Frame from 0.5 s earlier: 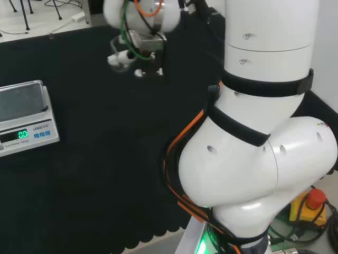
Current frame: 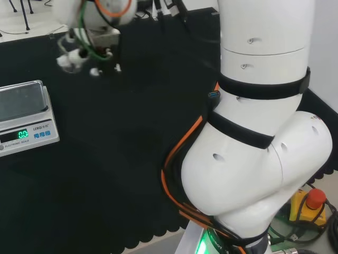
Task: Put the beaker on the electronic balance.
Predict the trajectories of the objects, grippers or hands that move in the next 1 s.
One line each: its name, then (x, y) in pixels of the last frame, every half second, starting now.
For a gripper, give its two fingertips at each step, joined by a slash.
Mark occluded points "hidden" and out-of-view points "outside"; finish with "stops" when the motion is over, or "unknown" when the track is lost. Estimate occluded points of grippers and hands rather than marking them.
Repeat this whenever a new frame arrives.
clear glass beaker: (70, 55) (31, 70) (17, 84)
robot gripper: (60, 61)/(69, 42) (22, 77)/(28, 57) (7, 92)/(13, 70)

